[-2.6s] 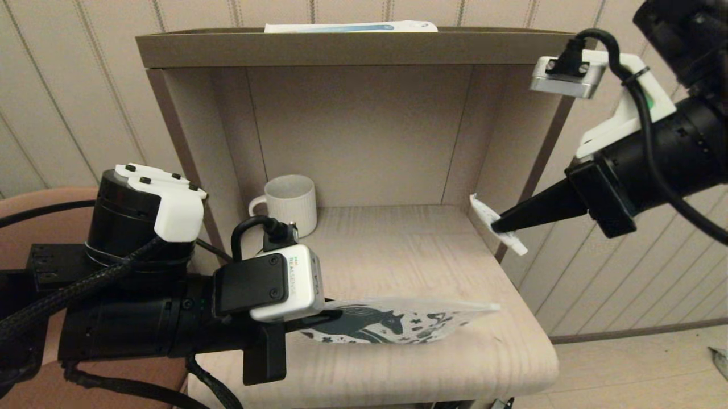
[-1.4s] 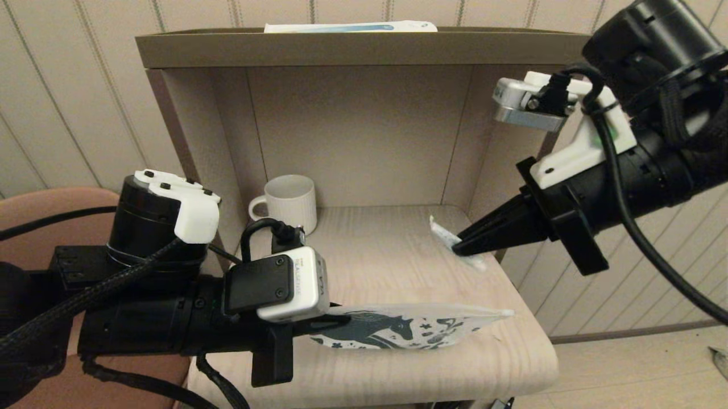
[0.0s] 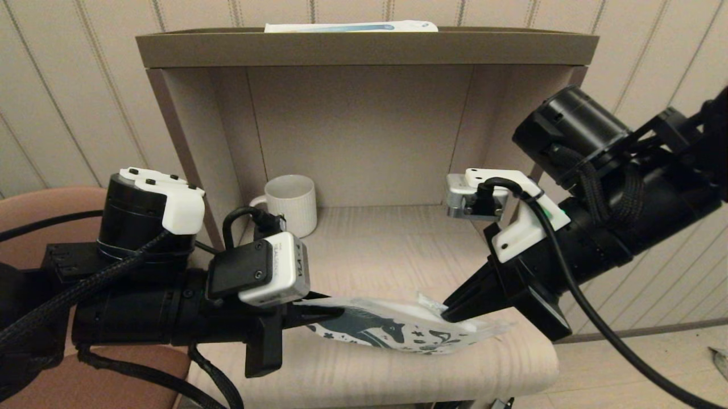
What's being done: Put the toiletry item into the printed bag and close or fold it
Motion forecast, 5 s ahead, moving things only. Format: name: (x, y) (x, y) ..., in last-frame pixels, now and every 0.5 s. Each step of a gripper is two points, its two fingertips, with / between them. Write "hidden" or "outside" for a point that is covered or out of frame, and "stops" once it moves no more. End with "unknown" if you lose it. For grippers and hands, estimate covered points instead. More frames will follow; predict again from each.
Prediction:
small white toiletry packet: (446, 314) (445, 316) (445, 325) (445, 331) hidden hidden hidden hidden hidden hidden hidden
white zip bag with horse print: (395, 325) (395, 325) (396, 327) (397, 328) (397, 325) (397, 322) (402, 322) (407, 322) (409, 304) (413, 295) (413, 282)
robot's left gripper: (348, 314)/(348, 316) (346, 314)/(346, 316) (345, 312)/(346, 314) (345, 313)/(345, 315) (346, 313)/(346, 315) (346, 313)/(346, 315) (349, 311)/(350, 313) (350, 306)/(350, 308) (351, 281)/(352, 283) (353, 273)/(353, 275) (352, 260)/(352, 262)
robot's right gripper: (445, 322)/(444, 318) (443, 324)/(443, 321) (443, 341)/(442, 337) (444, 338)/(444, 335) (444, 340)/(443, 336) (446, 365)/(440, 313) (456, 332)/(451, 261) (503, 335)/(489, 259) (518, 304)/(505, 255) (506, 271)/(504, 254) (512, 275)/(512, 273)

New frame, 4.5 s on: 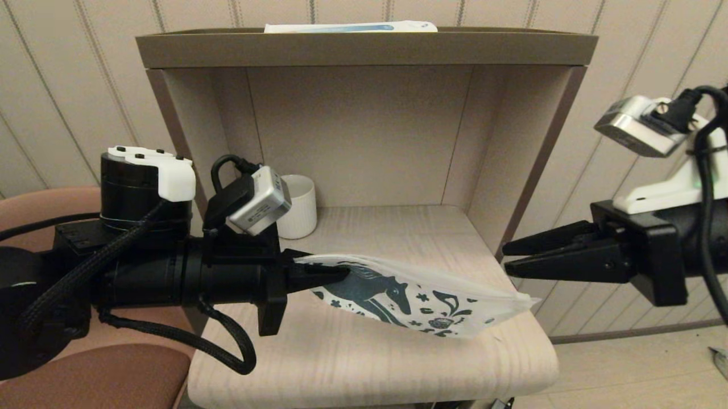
white zip bag with horse print: (413, 295) (413, 283) (408, 261) (417, 243) (423, 245) (430, 248) (437, 249) stops
robot's left gripper: (353, 273)/(353, 275) (352, 264)/(353, 265) (352, 238)/(353, 239) (355, 224)/(356, 224) (359, 229)/(359, 230) (365, 244)/(366, 244) (370, 230)/(371, 230) (371, 237)/(372, 238) stops
robot's right gripper: (506, 272)/(504, 253) (509, 275)/(509, 274) (533, 281)/(532, 259) (565, 296)/(548, 251) (541, 331)/(516, 269) (515, 313)/(492, 256) (517, 318)/(486, 259) (519, 307)/(487, 245) (483, 307)/(466, 239) (486, 286)/(471, 223) (487, 289)/(473, 225)

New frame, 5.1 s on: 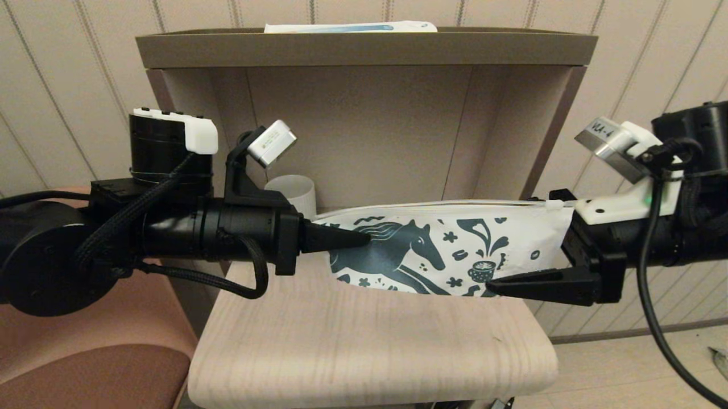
white zip bag with horse print: (440, 248) (440, 247) (437, 243) (437, 242) (435, 253) (410, 292) (373, 335) (347, 345) (321, 354) (308, 357) (305, 355)
robot's left gripper: (373, 242)/(374, 243) (373, 243)/(374, 243) (374, 244)/(375, 245) (371, 247)/(378, 252) (362, 230)/(383, 249) (356, 213)/(380, 237) (357, 213)/(382, 240) (362, 215)/(388, 241) (381, 228)/(381, 229) (388, 235)/(396, 243) (394, 231)/(423, 258)
robot's right gripper: (487, 288)/(473, 224) (483, 271)/(474, 232) (479, 253)/(478, 251) (480, 254)/(479, 251) (480, 260)/(480, 258) (460, 311)/(459, 308) (422, 340)/(421, 337) (385, 360)/(384, 356) (373, 362)/(373, 359) (368, 363)/(368, 359) (364, 360)/(364, 356)

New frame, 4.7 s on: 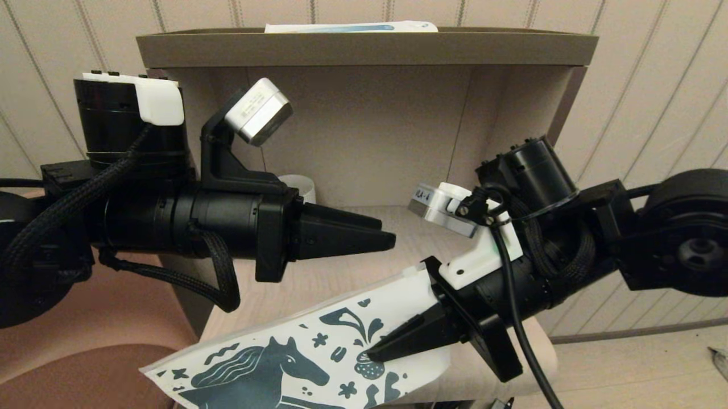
white zip bag with horse print: (306, 357) (304, 354) (309, 357) (315, 359) (331, 365) (321, 378) (317, 378) (314, 378) (311, 377) (309, 372) (307, 366)
robot's left gripper: (389, 232)/(405, 248) (394, 233)/(428, 264) (393, 240)/(432, 277) (394, 242)/(435, 282) (393, 244)/(434, 287) (393, 240)/(435, 283) (393, 239)/(435, 281) (393, 241)/(435, 284) (392, 240)/(434, 284) (392, 239)/(434, 284) (396, 244)/(424, 274)
robot's right gripper: (367, 362)/(366, 359) (364, 359)/(364, 356) (372, 364)/(372, 360) (374, 363)/(373, 359) (394, 364)/(393, 360) (386, 385)/(385, 381) (379, 394)/(378, 389) (378, 385)/(377, 380) (377, 382)/(376, 378) (374, 381)/(373, 377) (371, 376)/(370, 372)

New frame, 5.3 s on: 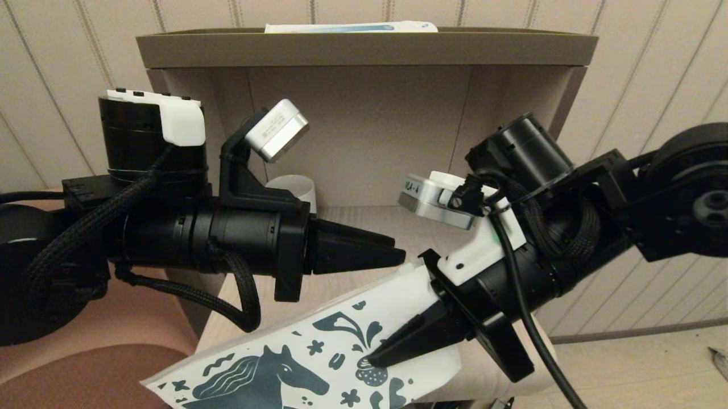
white zip bag with horse print: (306, 362) (310, 348) (311, 340) (313, 341) (318, 347) (319, 354) (322, 355) (321, 366) stops
robot's left gripper: (403, 252)/(412, 262) (407, 254)/(408, 255) (401, 249)/(412, 261) (396, 246)/(424, 279) (397, 250)/(431, 292) (395, 249)/(432, 296) (396, 252)/(434, 301) (400, 258)/(438, 315) (400, 256)/(439, 313) (401, 253)/(441, 306) (399, 249)/(442, 297)
robot's right gripper: (367, 369)/(367, 366) (366, 353)/(365, 350) (366, 346)/(366, 343) (366, 348)/(366, 345) (380, 358)/(379, 354) (378, 363)/(377, 360) (380, 368)/(379, 365) (382, 378)/(381, 375) (383, 379)/(382, 375) (382, 374)/(381, 371) (381, 371)/(380, 368)

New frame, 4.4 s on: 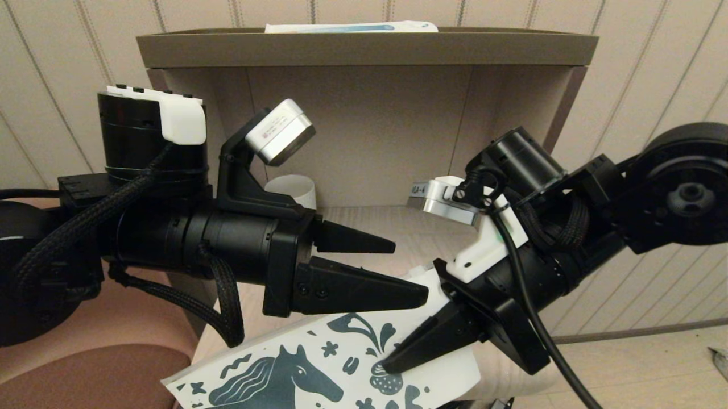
white zip bag with horse print: (324, 365) (323, 363) (323, 361) (322, 360) (318, 357) (323, 350) (320, 341) (317, 333) stops
robot's left gripper: (401, 253)/(441, 307) (399, 250)/(442, 298) (399, 250)/(442, 298) (398, 253)/(440, 303) (399, 249)/(441, 299) (399, 248)/(442, 296) (399, 248)/(442, 296) (398, 249)/(441, 298) (398, 250)/(440, 301) (404, 255)/(427, 284) (413, 268)/(415, 270)
robot's right gripper: (383, 377)/(382, 373) (380, 371)/(379, 368) (381, 371)/(380, 368) (381, 371)/(380, 368) (377, 370)/(376, 366) (375, 364)/(374, 361) (368, 351)/(368, 348) (360, 346)/(360, 343) stops

